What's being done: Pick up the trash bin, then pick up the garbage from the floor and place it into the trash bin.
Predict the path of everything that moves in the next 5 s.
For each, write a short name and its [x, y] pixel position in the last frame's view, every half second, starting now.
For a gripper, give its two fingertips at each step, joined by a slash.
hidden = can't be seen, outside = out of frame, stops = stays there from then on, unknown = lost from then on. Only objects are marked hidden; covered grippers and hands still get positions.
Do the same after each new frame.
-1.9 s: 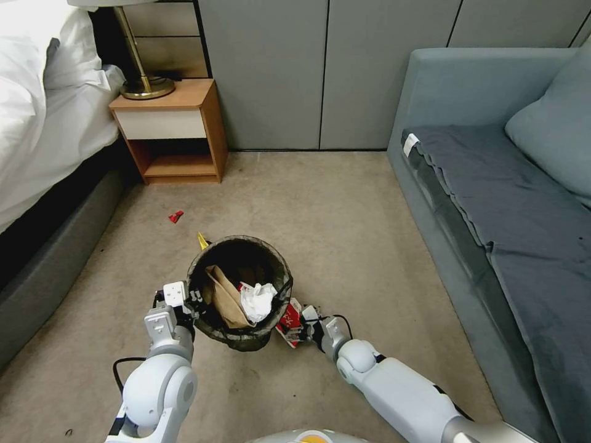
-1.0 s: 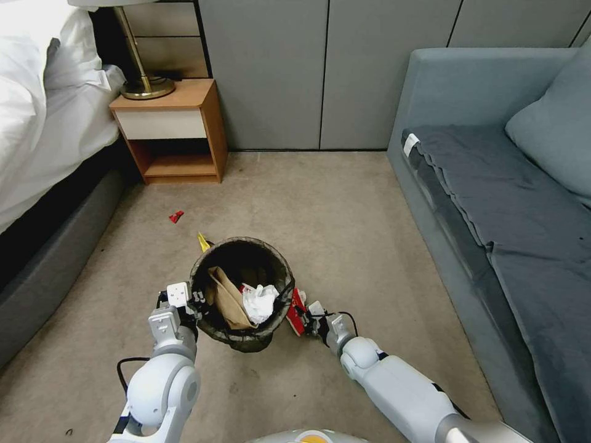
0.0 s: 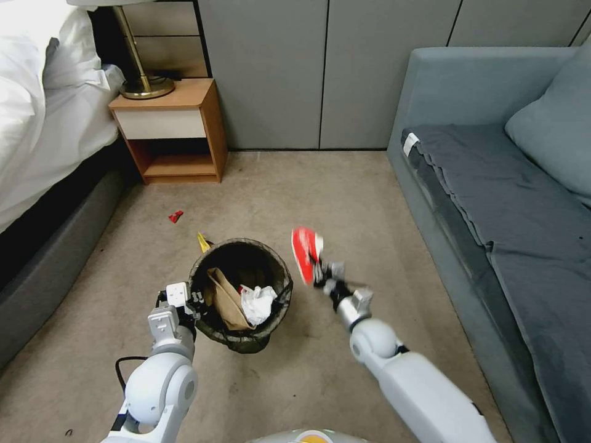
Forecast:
trash bin with black liner: [241, 295] [244, 300] stops
flattened red and white paper cup: [307, 255] [274, 222] [260, 251] [263, 270] [270, 299] [271, 298] [272, 303] [267, 302] [269, 298] stops
yellow snack bag: [211, 250] [211, 250] [211, 250] [211, 250] [211, 250] [211, 250] [211, 250] [211, 250] [211, 250] [223, 246] [267, 238]
small red candy wrapper: [175, 217] [175, 217] [175, 217] [175, 217] [175, 217] [175, 217] [175, 217] [175, 217] [175, 217] [190, 212] [238, 200]
robot's left gripper: [193, 283]/[193, 283] [196, 287]/[196, 287] [200, 288]/[200, 288] stops
robot's right gripper: [310, 257]/[310, 257] [292, 204]/[292, 204] [263, 253]/[263, 253] [271, 266]/[271, 267] [276, 278]/[259, 291] [280, 279]/[247, 306] [291, 211]/[250, 236] [366, 226]/[320, 236] [383, 256]/[339, 260] [386, 251]/[342, 255] [383, 247]/[339, 252]

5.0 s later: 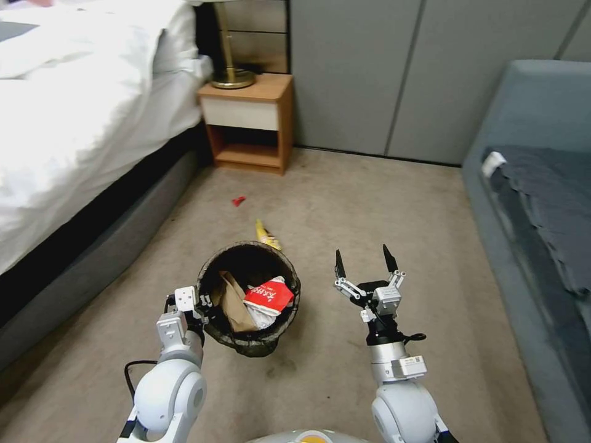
yellow snack bag: [267, 238] [319, 238] [327, 237] [327, 237] [329, 251] [334, 302] [337, 327] [338, 332] stops
small red candy wrapper: [238, 200] [295, 196] [305, 196] [305, 196] [306, 205] [306, 238] [305, 256] stops
robot's right gripper: [383, 247]/[339, 252] [380, 246]/[335, 252] [381, 245]/[336, 251] [383, 245]/[339, 249] [386, 244]/[342, 248] [387, 242]/[342, 247] [385, 241]/[340, 246] [383, 243]/[339, 249] [369, 267]/[331, 269] [375, 312]/[341, 319] [354, 313]/[324, 323]

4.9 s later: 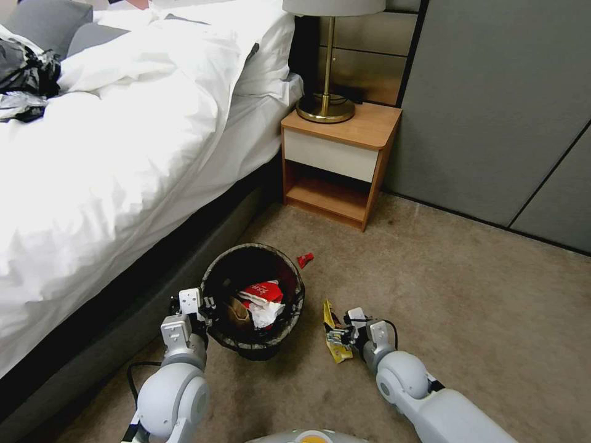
yellow snack bag: [338, 332] [336, 332] [335, 331] [338, 327] [328, 297] [310, 248] [280, 258] [269, 286] stops
robot's right gripper: [358, 315]/[328, 325] [344, 310]/[315, 321] [337, 319]/[320, 326] [335, 320]/[334, 320] [338, 304]/[338, 304] [329, 217]/[329, 217] [278, 255]/[278, 255] [267, 275]/[266, 275] [269, 282]/[256, 293] [281, 279]/[249, 305] [326, 223]/[281, 240]

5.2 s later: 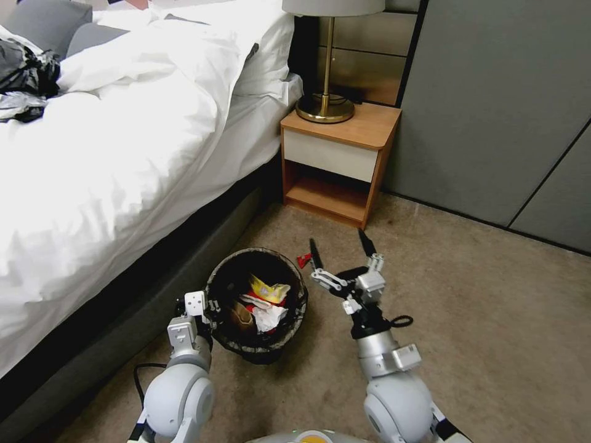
trash bin with black liner: [257, 305] [255, 303] [255, 302] [255, 302] [255, 301] [248, 298] [241, 294] [239, 295] [243, 301] [245, 305] [246, 305]
flattened red and white paper cup: [262, 299] [261, 297] [261, 296] [261, 295] [261, 294] [257, 291] [250, 287] [248, 289] [250, 294] [252, 299] [253, 300]
yellow snack bag: [269, 290] [268, 287] [268, 286] [268, 285] [269, 284] [263, 281] [256, 278] [255, 279] [258, 284] [259, 289] [259, 290]
small red candy wrapper: [305, 260] [305, 260] [305, 268] [305, 278] [306, 288] [306, 288] [306, 288] [306, 288] [306, 288] hidden hidden
robot's left gripper: [210, 290]/[210, 290] [208, 289]/[209, 289] [207, 287]/[207, 287] [208, 287]/[208, 287] [208, 286]/[208, 286] [202, 284]/[202, 284] [192, 282]/[192, 282] [192, 284]/[192, 284] [195, 288]/[195, 288] [196, 293]/[197, 293] [198, 296]/[198, 296]
robot's right gripper: [354, 228]/[308, 239] [364, 249]/[320, 257] [364, 248]/[321, 256] [365, 245]/[322, 253] [362, 242]/[319, 251] [368, 232]/[326, 239] [354, 227]/[320, 231] [325, 275]/[296, 282] [317, 281]/[289, 286] [307, 276]/[279, 277] [334, 278]/[306, 273]

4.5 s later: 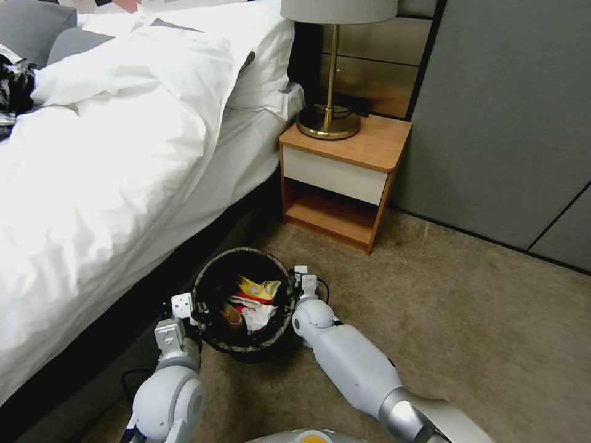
robot's left gripper: [196, 293]/[197, 293] [198, 296]/[198, 296] [200, 298]/[200, 298] [201, 299]/[201, 299] [202, 299]/[202, 299] stops
robot's right gripper: [307, 276]/[279, 277] [334, 278]/[306, 273] [335, 280]/[308, 274] [328, 290]/[300, 286] [322, 292]/[294, 290] [320, 288]/[293, 287] [322, 288]/[296, 287] [322, 285]/[300, 285] [326, 286]/[305, 287] [325, 286]/[308, 287] [320, 287]/[313, 288]

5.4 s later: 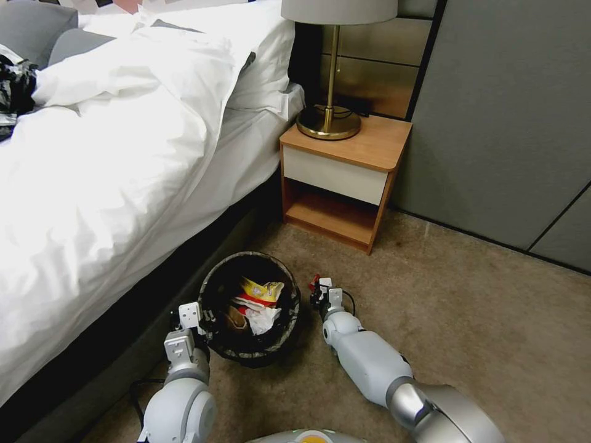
trash bin with black liner: [249, 309] [250, 309] [248, 308] [249, 307] [249, 309] [248, 306] [250, 314] [253, 320] [256, 325] [255, 337] [252, 343]
flattened red and white paper cup: [256, 302] [257, 302] [256, 302] [260, 304] [260, 296] [257, 293] [259, 298] [264, 302] [268, 305] [266, 315] [264, 322]
yellow snack bag: [262, 292] [263, 292] [262, 291] [258, 297] [261, 291] [259, 288] [261, 293] [263, 296] [266, 301] [269, 311] [264, 317]
small red candy wrapper: [315, 283] [314, 281] [289, 258] [265, 229] [256, 224] [250, 255] [267, 286] [277, 307] [282, 319] [285, 332] [283, 337]
robot's left gripper: [204, 303]/[204, 303] [204, 304]/[205, 304] [202, 302]/[202, 302] [204, 303]/[204, 303] [203, 302]/[203, 302] [203, 299]/[203, 299] [204, 304]/[204, 304] [207, 309]/[207, 309] [210, 313]/[210, 313] [209, 321]/[209, 321] [204, 329]/[204, 329]
robot's right gripper: [316, 286]/[316, 286] [316, 284]/[316, 284] [292, 262]/[292, 262] [270, 232]/[270, 232] [260, 228]/[259, 228] [254, 258]/[254, 258] [273, 294]/[273, 294] [281, 295]/[275, 302] [289, 289]/[268, 316] [283, 256]/[249, 295] [372, 221]/[323, 234]

